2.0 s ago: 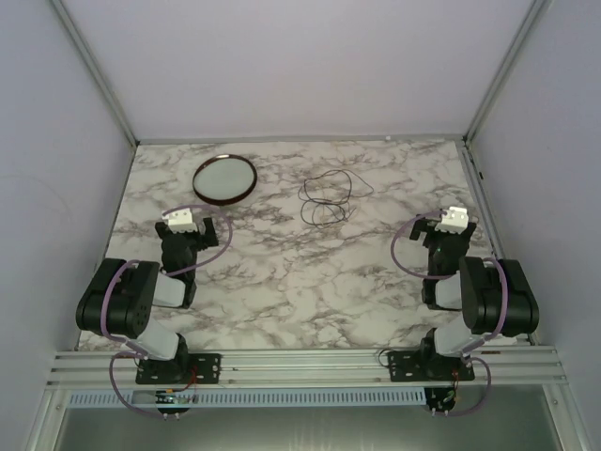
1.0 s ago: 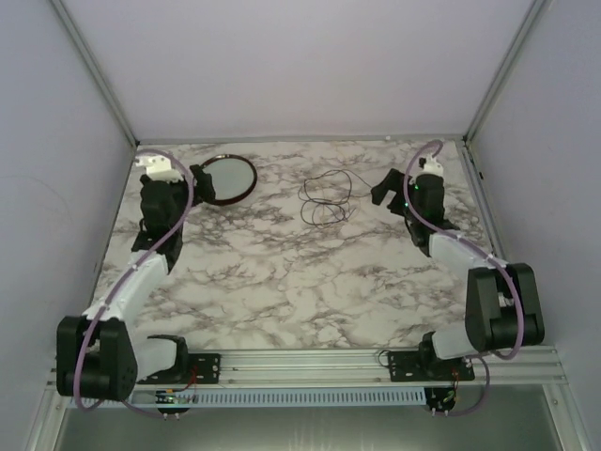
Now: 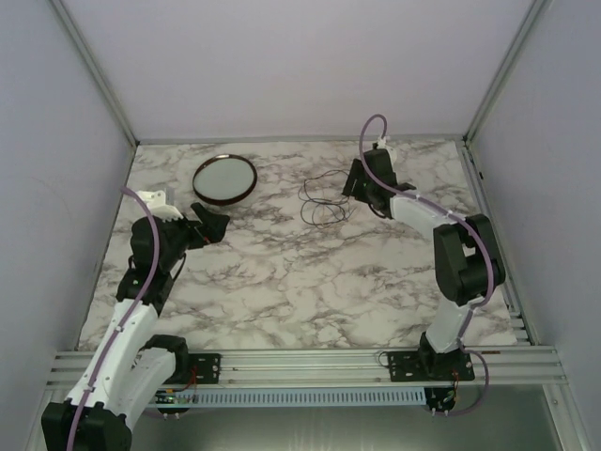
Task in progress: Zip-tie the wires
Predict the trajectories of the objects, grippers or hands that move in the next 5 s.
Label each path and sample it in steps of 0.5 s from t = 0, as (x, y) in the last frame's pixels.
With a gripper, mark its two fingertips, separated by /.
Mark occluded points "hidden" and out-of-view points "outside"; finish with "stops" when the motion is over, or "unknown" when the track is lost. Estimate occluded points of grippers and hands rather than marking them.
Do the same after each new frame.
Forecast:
yellow wire: (331, 197) (331, 197) (340, 192) (349, 192) (349, 197) (348, 194) (347, 193) (347, 187) (351, 160) (345, 147) (314, 130)
black wire: (328, 198) (328, 198) (333, 197) (340, 197) (341, 203) (340, 205) (337, 206) (335, 205) (335, 200) (337, 212) (333, 211)
tangle of thin purple wire: (332, 196) (332, 196) (339, 195) (347, 196) (350, 202) (350, 203) (348, 204) (346, 204) (345, 202) (347, 214) (341, 214)
robot's left gripper: (201, 222)/(227, 216) (202, 223)/(228, 217) (209, 175)/(234, 172) (257, 130)/(269, 128) (339, 169)/(351, 163) (344, 157)/(353, 148) (350, 152)/(359, 143) (358, 148)/(358, 148) (365, 61)/(365, 61) (361, 62)/(361, 62) (296, 23)/(296, 23)
robot's right gripper: (346, 189)/(365, 194) (357, 207)/(358, 207) (373, 157)/(373, 157) (374, 153)/(375, 153) (352, 163)/(353, 163) (349, 175)/(350, 175) (342, 179)/(343, 178) (339, 183)/(339, 183) (332, 186)/(355, 173) (333, 172)/(350, 163) (346, 195)/(349, 194)

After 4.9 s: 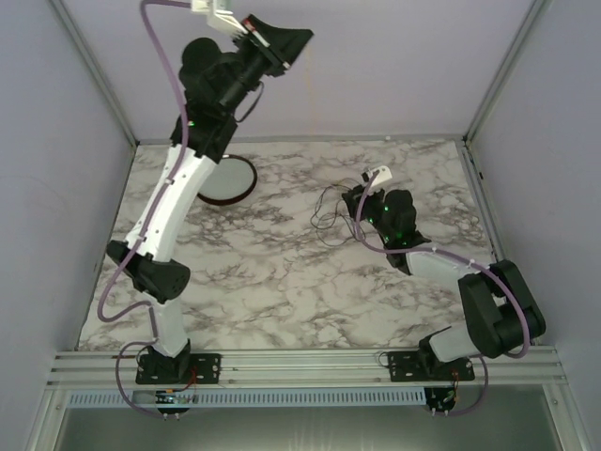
yellow wire: (316, 131) (300, 126) (283, 121) (281, 120) (271, 122) (260, 151) (276, 188) (284, 222) (292, 249) (302, 263) (309, 264)
robot's left gripper: (311, 31)/(311, 31) outside outside outside outside (183, 66)/(184, 65) (182, 153)/(183, 153) (189, 210)/(189, 209) (192, 237)/(192, 237) (200, 251)/(200, 250) (202, 250)/(202, 250)
robot's right gripper: (343, 193)/(347, 191) (341, 188)/(360, 180) (305, 201)/(324, 182) (298, 207)/(312, 193) (317, 194)/(317, 194) (345, 132)/(345, 132) (380, 186)/(380, 185) (387, 233)/(387, 233) (408, 246)/(409, 246) (407, 254)/(408, 254) (409, 258)/(424, 251)

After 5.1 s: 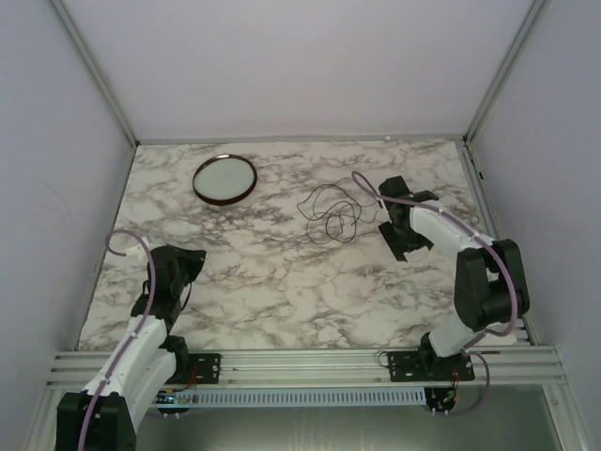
robot's left gripper: (203, 251)/(203, 251) (203, 250)/(203, 250) (203, 250)/(203, 250) (204, 250)/(204, 250) (207, 250)/(207, 250) (221, 258)/(221, 258) (216, 263)/(222, 255) (202, 267)/(217, 244) (192, 245)/(211, 224) stops
robot's right gripper: (408, 259)/(428, 248) (394, 230)/(418, 220) (339, 244)/(359, 234) (334, 251)/(344, 245) (355, 257)/(355, 256) (378, 259)/(379, 259) (380, 257)/(392, 251) (324, 224)/(341, 216) (287, 247)/(303, 239) (290, 252)/(301, 247) (291, 248)/(294, 247)

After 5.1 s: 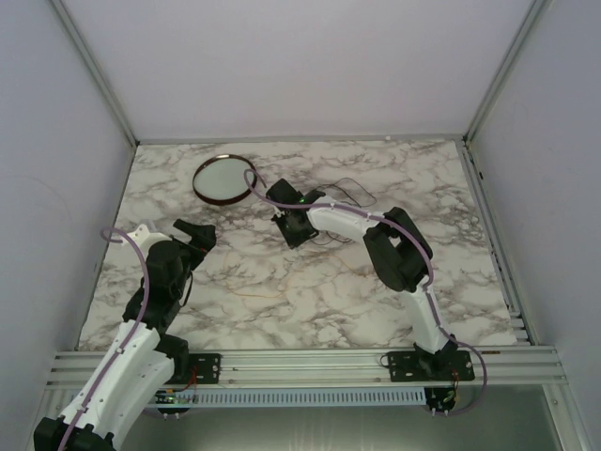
white zip tie: (297, 256) (297, 252) (296, 243) (298, 245) (296, 235) (304, 203) (352, 188) (425, 210) (416, 207) (411, 202) (411, 202)
robot's left gripper: (193, 247)/(212, 226) (193, 247)/(212, 226) (195, 248)/(214, 227) (197, 246)/(217, 226) (200, 242)/(220, 224) (204, 228)/(226, 213) (204, 227)/(226, 212) (206, 227)/(228, 212) (207, 228)/(228, 214) (207, 229)/(229, 214) (210, 221)/(231, 206)
robot's right gripper: (291, 248)/(294, 247) (295, 237)/(296, 236) (295, 222)/(296, 221) (298, 230)/(300, 229) (288, 206)/(289, 205) (296, 152)/(297, 152) (359, 129)/(361, 130) (446, 176)/(447, 176) (424, 197)/(425, 196) (410, 188)/(422, 187) (328, 181)/(341, 179)

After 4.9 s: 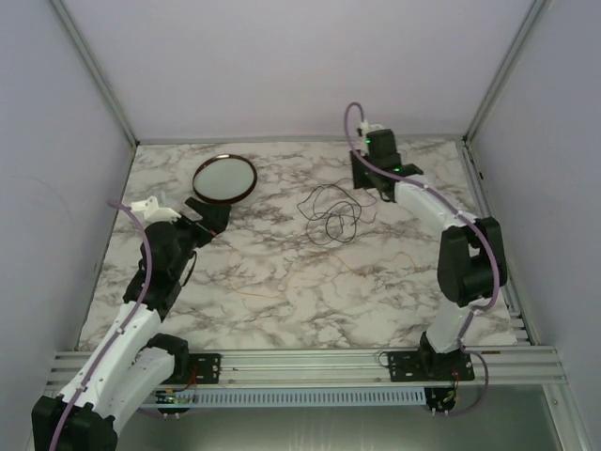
black wire: (330, 210) (330, 210) (330, 210) (330, 210) (328, 162) (356, 127) (366, 104) (359, 111) (350, 122) (349, 127) (337, 116)
tangle of thin purple wire: (339, 212) (339, 212) (339, 212) (339, 212) (332, 196) (333, 199) (327, 197) (327, 199) (327, 202) (328, 205) (330, 207)
robot's left gripper: (207, 219)/(228, 205) (212, 234)/(233, 219) (212, 237)/(233, 222) (211, 227)/(232, 213) (219, 187)/(240, 175) (233, 161)/(254, 153) (251, 136)/(268, 130) (298, 110)/(315, 113) (324, 112)/(339, 116) (356, 109)/(357, 110) (297, 86)/(297, 86)
robot's right gripper: (355, 180)/(368, 178) (290, 200)/(304, 196) (294, 212)/(300, 210) (302, 213)/(303, 213) (319, 134)/(319, 134) (339, 76)/(340, 76) (357, 51)/(358, 50) (352, 56)/(352, 56) (343, 66)/(344, 66) (342, 73)/(343, 73) (366, 101)/(366, 101)

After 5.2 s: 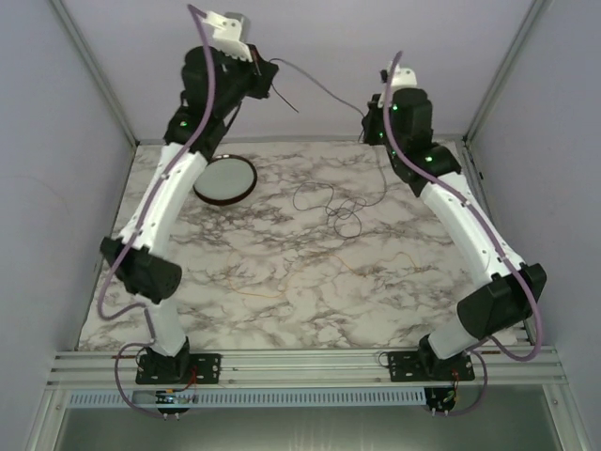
black wire: (331, 111) (302, 138) (280, 139) (270, 138) (260, 135) (230, 144) (210, 153) (225, 155) (227, 153) (226, 147) (229, 142)
robot's left gripper: (276, 66)/(277, 67) (267, 101)/(267, 101) (229, 98)/(230, 98) (211, 106)/(212, 106) (206, 105)/(207, 105) (182, 99)/(183, 99) (181, 109)/(182, 109) (186, 109)/(187, 109) (196, 106)/(197, 106) (199, 95)/(200, 95) (199, 92)/(199, 92)
robot's right gripper: (363, 120)/(364, 120) (336, 152)/(339, 151) (320, 171)/(342, 165) (320, 179)/(345, 173) (322, 193)/(335, 189) (322, 187)/(330, 185) (311, 188)/(329, 184) (259, 206)/(273, 186) (233, 220)/(242, 197) (223, 217)/(231, 195) (224, 222)/(229, 210)

